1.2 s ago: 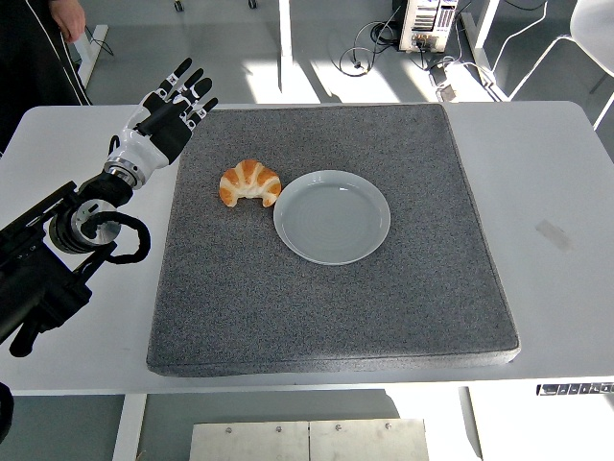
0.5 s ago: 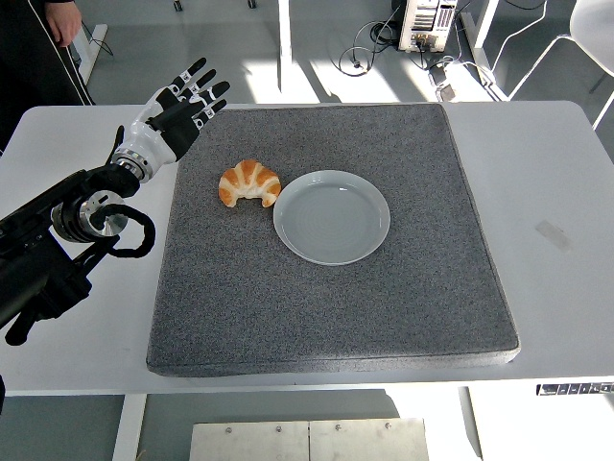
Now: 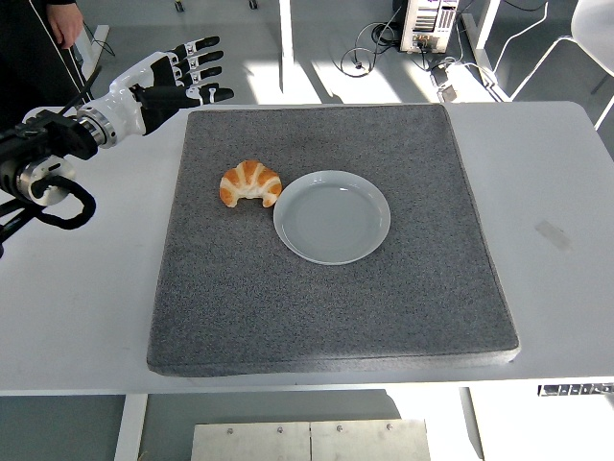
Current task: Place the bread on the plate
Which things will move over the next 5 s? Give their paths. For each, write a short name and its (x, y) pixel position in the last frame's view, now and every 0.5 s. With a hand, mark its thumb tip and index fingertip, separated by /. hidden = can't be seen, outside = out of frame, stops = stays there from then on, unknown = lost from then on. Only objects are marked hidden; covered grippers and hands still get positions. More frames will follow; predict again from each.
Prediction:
croissant: (249, 182) (249, 182) (249, 182) (250, 182) (252, 180) (256, 154) (258, 74) (321, 78) (350, 130) (335, 178) (325, 200)
five-fingered robot hand: (232, 93)/(218, 39) (235, 144)/(238, 85) (243, 189)/(262, 125) (244, 206)/(266, 153) (249, 201)/(267, 165) (253, 164)/(271, 140) (255, 84)/(276, 58) (317, 86)/(340, 60) (346, 139)/(369, 116) (331, 184)/(355, 165) (322, 205)/(346, 188)

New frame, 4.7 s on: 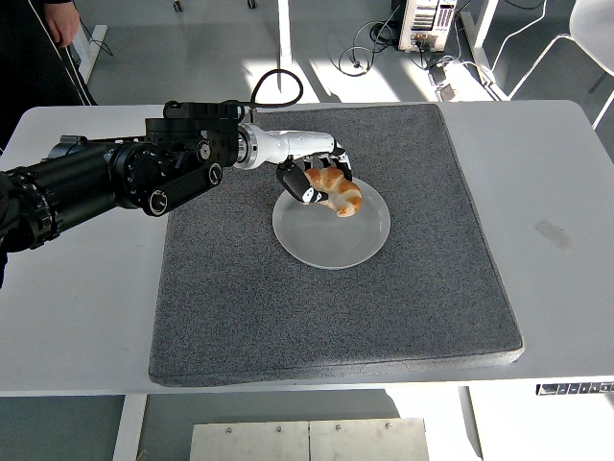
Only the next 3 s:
croissant: (330, 191) (323, 204) (317, 213) stops
five-fingered robot hand: (327, 197)/(350, 179) (320, 210)/(344, 193) (313, 219)/(350, 174) (334, 172)/(373, 104) (367, 64)/(385, 25) (335, 1)/(302, 0) (248, 10)/(215, 0)
human hand: (77, 31)/(61, 47) (79, 31)/(63, 47) (79, 31)/(63, 48) (79, 31)/(63, 47) (80, 35)/(68, 51) (116, 46)/(102, 63) (156, 82)/(146, 94)

